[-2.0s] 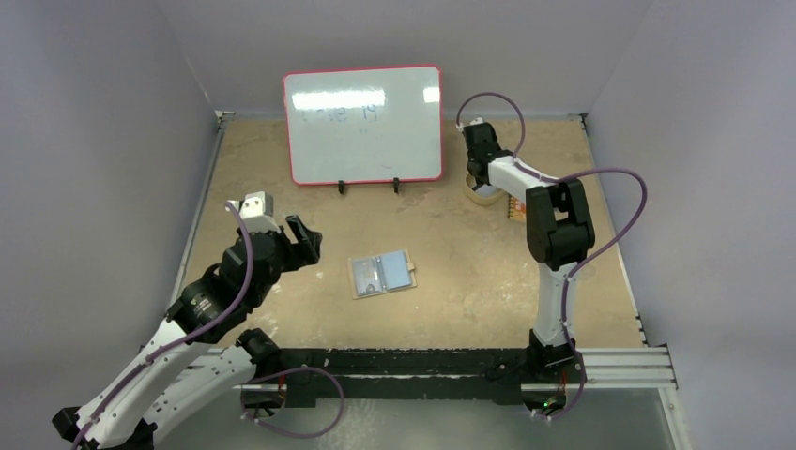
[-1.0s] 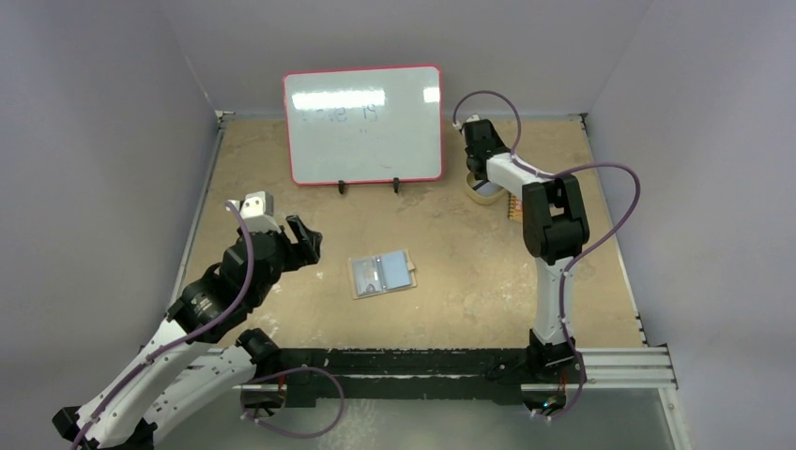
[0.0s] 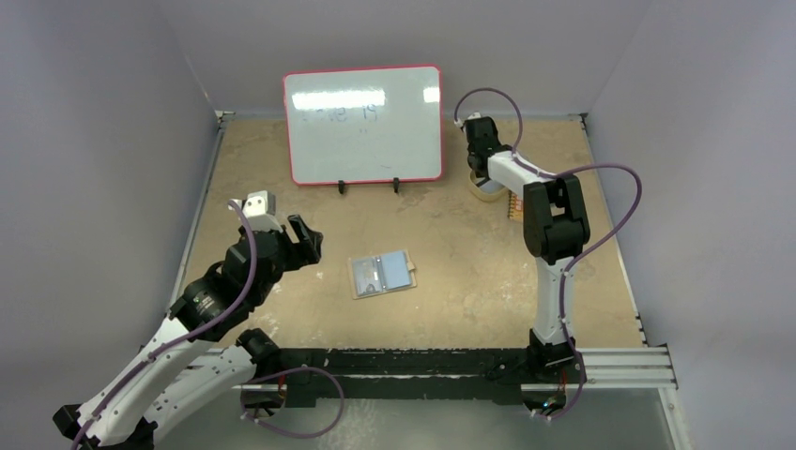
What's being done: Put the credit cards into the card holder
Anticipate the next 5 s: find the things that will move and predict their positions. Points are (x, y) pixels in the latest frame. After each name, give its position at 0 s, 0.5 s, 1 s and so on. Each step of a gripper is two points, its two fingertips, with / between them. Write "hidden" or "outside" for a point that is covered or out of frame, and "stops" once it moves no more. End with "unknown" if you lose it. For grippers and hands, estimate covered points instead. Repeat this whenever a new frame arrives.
black credit card: hidden hidden hidden (459, 169) (431, 193) (403, 216) (382, 238) (374, 263) (373, 278) stops
robot's left gripper: (291, 238)/(320, 234) (291, 238)/(320, 234) (291, 238)/(321, 234) (309, 240)/(335, 233) (356, 226)/(373, 218) (378, 223)/(385, 220) (375, 226)/(376, 226) (370, 273)/(371, 272) stops
robot's right gripper: (507, 161)/(508, 161) (505, 162)/(505, 162) (505, 163)/(505, 163) (447, 177)/(447, 177) (403, 217)/(403, 217) (400, 221)/(400, 221) (398, 224)/(401, 222) (402, 253)/(412, 252) (398, 256)/(408, 255) (402, 259)/(408, 258) (405, 261)/(410, 260)

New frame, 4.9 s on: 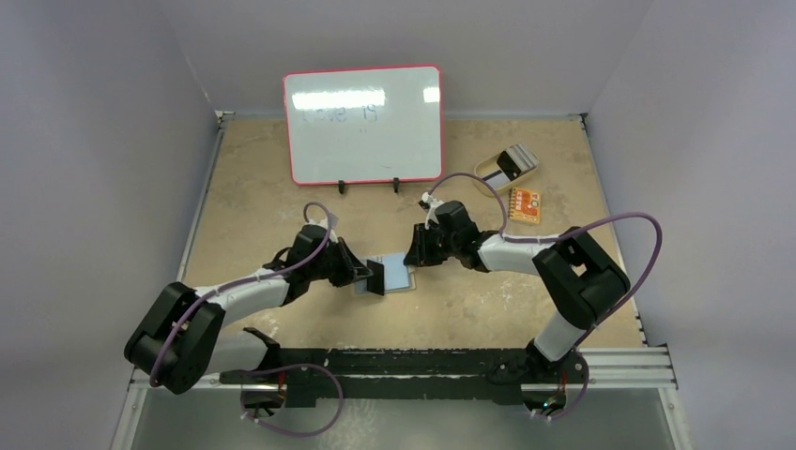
black credit card: (374, 277) (374, 277) (377, 275) (378, 269) (379, 270) (380, 271) (383, 271) (385, 272) (387, 272) (393, 272) (401, 273)
robot's left gripper: (371, 273)/(371, 272) (370, 272)/(371, 272) (371, 271)/(372, 270) (374, 265)/(374, 264) (376, 265)/(377, 264) (373, 269)/(374, 269) (379, 268)/(380, 268) (376, 266)/(383, 262) (375, 268)/(383, 263) (383, 269)/(390, 266) (393, 270)/(398, 267)

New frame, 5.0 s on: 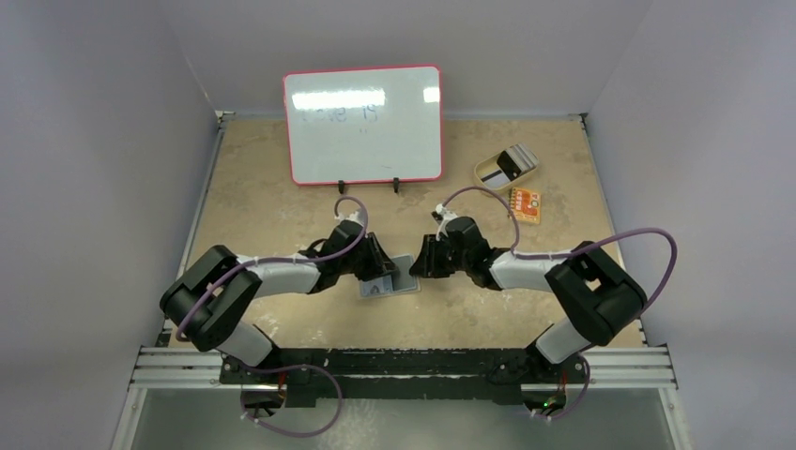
black credit card: (402, 273) (394, 277) (380, 281) (386, 283) (387, 283) (386, 285) (384, 291) (382, 296) (381, 298) (373, 295) (366, 289)
beige card holder with clear sleeves: (388, 276) (379, 278) (366, 280) (372, 280) (374, 280) (372, 282) (370, 287) (368, 293) (367, 294) (360, 295) (353, 296)
robot's left gripper: (392, 270)/(397, 267) (359, 266)/(375, 260) (331, 276)/(353, 266) (340, 274)/(354, 268) (338, 273)/(348, 267) (336, 275)/(346, 269) (338, 277)/(348, 271) (339, 276)/(348, 271) (339, 276)/(349, 270) (330, 263)/(339, 257) (315, 251)/(326, 243)
robot's right gripper: (409, 271)/(416, 270) (405, 276)/(411, 275) (391, 282)/(398, 280) (392, 273)/(398, 266) (396, 274)/(402, 263) (401, 285)/(405, 273) (398, 294)/(401, 281) (398, 304)/(400, 288) (394, 311)/(396, 294) (387, 291)/(387, 290) (381, 267)/(381, 267)

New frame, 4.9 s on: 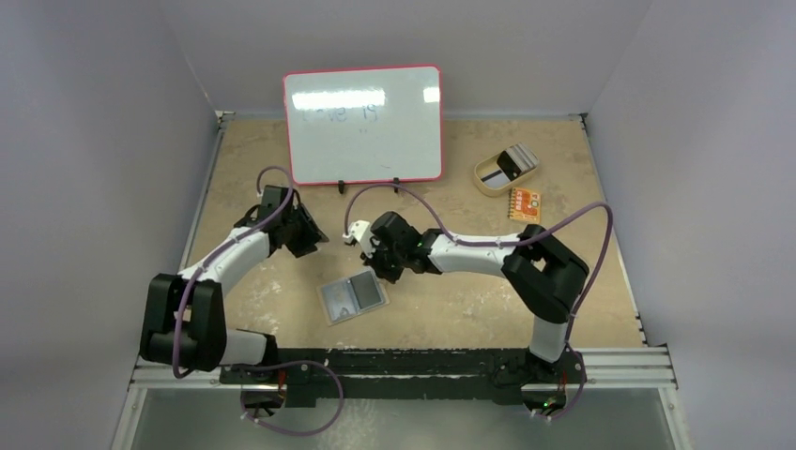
black credit card: (366, 290) (368, 288) (370, 286) (373, 283) (378, 276) (385, 272) (387, 272) (384, 272) hidden hidden hidden
beige card holder with clear sleeves: (352, 296) (355, 295) (358, 294) (360, 291) (366, 281) (371, 277) (377, 274) stops
robot's left gripper: (317, 247)/(326, 239) (320, 274)/(331, 265) (331, 284)/(339, 277) (331, 272)/(339, 265) (315, 273)/(334, 259) (333, 277)/(347, 261) (347, 263)/(355, 246) (364, 255)/(368, 244) (365, 252)/(368, 248) (365, 254)/(372, 248) (356, 255)/(372, 245)
robot's right gripper: (379, 273)/(379, 273) (380, 269)/(385, 263) (379, 271)/(386, 263) (381, 268)/(381, 268) (397, 257)/(397, 257) (395, 256)/(395, 256) (397, 260)/(397, 260) (394, 260)/(394, 260) stops

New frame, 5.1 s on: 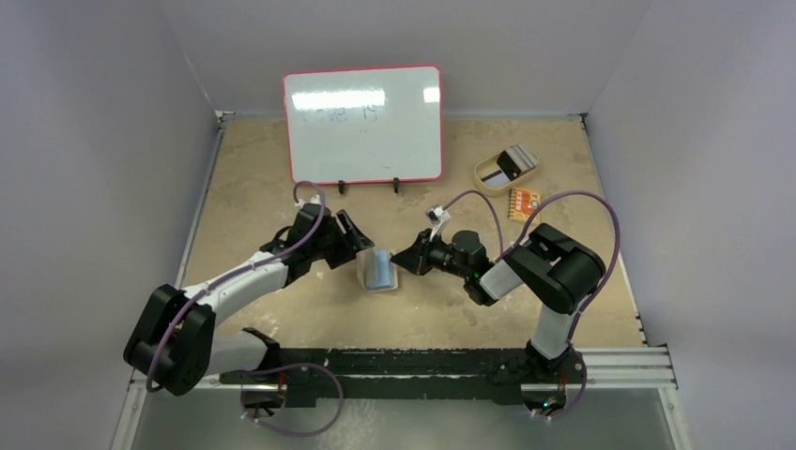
beige card holder with clear sleeves: (377, 271) (380, 271) (382, 271) (382, 271) (382, 271) (381, 272) (383, 272) (386, 272) (387, 272) (389, 272) (395, 272)
robot's left gripper: (356, 254)/(372, 243) (374, 247)/(376, 246) (373, 255)/(375, 254) (371, 255)/(377, 252) (364, 251)/(371, 247) (367, 259)/(371, 257) (358, 261)/(370, 255) (361, 275)/(372, 269) (363, 269)/(367, 267) (374, 268)/(376, 267) (380, 266)/(385, 264)
robot's right gripper: (391, 256)/(392, 256) (392, 258)/(392, 257) (391, 257)/(393, 255) (391, 254)/(396, 251) (396, 258)/(402, 259) (391, 255)/(398, 257) (390, 264)/(396, 264) (396, 262)/(406, 262) (405, 267)/(413, 268) stops

